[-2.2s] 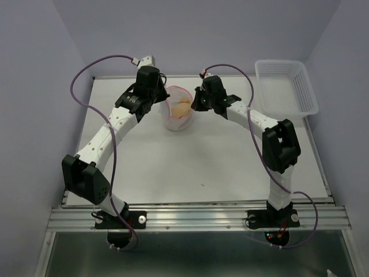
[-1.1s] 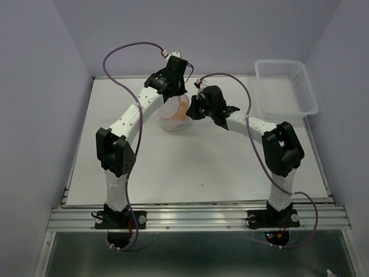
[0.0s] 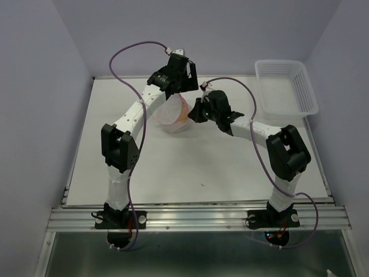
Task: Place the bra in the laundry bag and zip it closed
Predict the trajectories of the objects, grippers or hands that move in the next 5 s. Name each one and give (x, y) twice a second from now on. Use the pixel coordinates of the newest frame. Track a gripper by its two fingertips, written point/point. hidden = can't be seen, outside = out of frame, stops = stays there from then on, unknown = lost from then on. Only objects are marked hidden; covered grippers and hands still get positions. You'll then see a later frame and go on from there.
white mesh laundry bag with pink zipper: (174, 113) (177, 113) (177, 114) (177, 114) (179, 114) (180, 113) (180, 112) (169, 117) (173, 104) (189, 105) (192, 109)
beige bra: (176, 117) (178, 118) (178, 118) (178, 118) (178, 118) (180, 118) (179, 117) (166, 124) (169, 111) (187, 112) (191, 116)
robot's left gripper: (176, 89)/(194, 86) (133, 95)/(151, 87) (142, 130)/(154, 121) (152, 124)/(159, 118) (155, 123)/(162, 118) (168, 117)/(170, 115) (169, 114)/(169, 114) (166, 110)/(166, 110) (170, 97)/(170, 97) (188, 93)/(188, 93) (187, 111)/(187, 111)
robot's right gripper: (188, 115)/(188, 115) (192, 115)/(192, 115) (192, 118)/(192, 118) (193, 117)/(193, 117) (195, 116)/(195, 116) (195, 116)/(195, 116) (199, 115)/(201, 116) (204, 106)/(216, 103) (206, 109)/(219, 110) (210, 108)/(224, 112) (202, 117)/(213, 123)

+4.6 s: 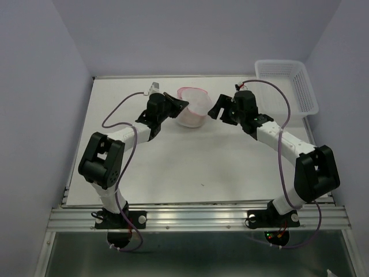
white mesh laundry bag with pink zipper: (193, 107) (192, 110) (189, 109) (189, 109) (190, 109) (190, 109) (186, 113) (183, 115) stops
beige bra: (191, 114) (191, 117) (189, 115) (189, 115) (189, 115) (189, 115) (185, 119) (184, 120) stops
robot's left gripper: (187, 103)/(187, 103) (186, 111)/(186, 111) (185, 109)/(185, 109) (186, 108)/(186, 108) (187, 109)/(187, 109) (187, 109)/(187, 109) (186, 109)/(189, 105) (170, 113)/(177, 103) (167, 116)/(176, 116) (173, 114)/(178, 116) (174, 110)/(178, 111)
robot's right gripper: (209, 112)/(222, 116) (201, 116)/(211, 122) (194, 118)/(204, 125) (194, 121)/(206, 114) (199, 128)/(209, 115) (192, 123)/(201, 109) (192, 111)/(193, 109) stops

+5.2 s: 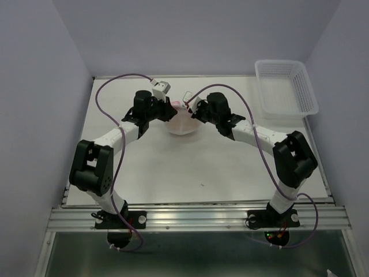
white mesh laundry bag with pink zipper: (182, 118) (182, 121) (181, 125) (182, 127) (182, 128) (179, 132) (178, 135) (179, 135) (181, 123) (183, 126) (183, 129)
beige bra: (183, 123) (182, 126) (181, 130) (182, 132) (182, 133) (179, 137) (177, 140) (178, 141) (180, 129) (182, 132) (183, 135)
robot's left gripper: (177, 111)/(177, 111) (177, 113)/(177, 113) (182, 119)/(182, 119) (185, 122)/(185, 122) (185, 124)/(185, 124) (186, 125)/(186, 125) (167, 123)/(167, 123) (163, 125)/(163, 125) (179, 114)/(179, 114) (183, 117)/(183, 117) (184, 119)/(184, 119)
robot's right gripper: (192, 110)/(193, 109) (194, 116)/(204, 99) (194, 121)/(202, 102) (186, 123)/(190, 108) (185, 124)/(187, 115) (186, 120)/(186, 118) (188, 118)/(188, 117) (193, 125)/(197, 108) (187, 118)/(195, 98) (186, 122)/(194, 103) (186, 118)/(190, 108)

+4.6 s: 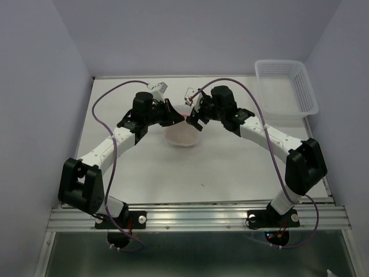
white mesh laundry bag with pink zipper: (183, 126) (182, 130) (182, 133) (183, 134) (181, 129) (174, 125) (179, 128) (180, 127) (181, 130) (182, 135) (178, 134)
beige bra: (183, 133) (183, 136) (184, 139) (185, 140) (182, 136) (174, 131) (179, 134) (180, 133) (181, 135) (182, 138) (177, 140)
robot's left gripper: (184, 118)/(184, 118) (184, 119)/(184, 119) (177, 122)/(177, 122) (160, 130)/(160, 130) (168, 120)/(168, 120) (177, 116)/(177, 116) (180, 119)/(180, 119) (181, 121)/(181, 121) (183, 122)/(183, 122) (165, 126)/(165, 126) (164, 125)/(164, 125)
robot's right gripper: (186, 122)/(193, 104) (187, 117)/(188, 111) (189, 116)/(189, 116) (192, 118)/(192, 118) (195, 123)/(201, 106) (187, 120)/(192, 101) (179, 119)/(183, 102) (180, 120)/(182, 107) (182, 118)/(182, 117) (186, 121)/(186, 120) (189, 122)/(189, 121)

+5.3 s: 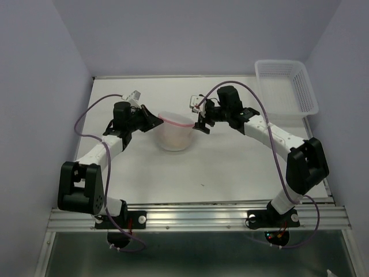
white mesh laundry bag with pink zipper: (175, 132) (184, 133) (182, 132) (184, 134) (186, 136) (182, 138) (187, 133) (192, 126) (192, 108) (185, 103) (183, 107)
beige bra: (175, 138) (184, 139) (183, 138) (184, 139) (186, 140) (183, 143) (188, 137) (193, 130) (193, 111) (185, 106) (181, 110)
robot's left gripper: (163, 121)/(163, 121) (176, 122)/(176, 122) (179, 123)/(179, 123) (181, 124)/(181, 124) (181, 125)/(181, 125) (166, 128)/(166, 128) (166, 127)/(166, 127) (172, 121)/(172, 121) (178, 92)/(178, 92) (177, 109)/(177, 109) (167, 117)/(179, 120)
robot's right gripper: (191, 128)/(194, 110) (186, 131)/(189, 112) (182, 124)/(185, 108) (180, 124)/(181, 116) (181, 120)/(181, 119) (185, 122)/(185, 121) (192, 119)/(192, 118) (198, 119)/(198, 118) (200, 93)/(201, 92) (192, 117)/(195, 108) (190, 118)/(201, 101)

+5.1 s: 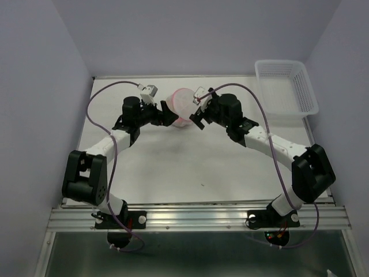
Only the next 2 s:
robot's left gripper: (165, 114)/(178, 116) (132, 101)/(148, 96) (129, 105)/(145, 98) (130, 108)/(146, 101) (130, 108)/(145, 101)
robot's right gripper: (192, 115)/(204, 99) (238, 94)/(256, 98) (190, 92)/(207, 86) (171, 110)/(186, 99) (200, 89)/(219, 86)

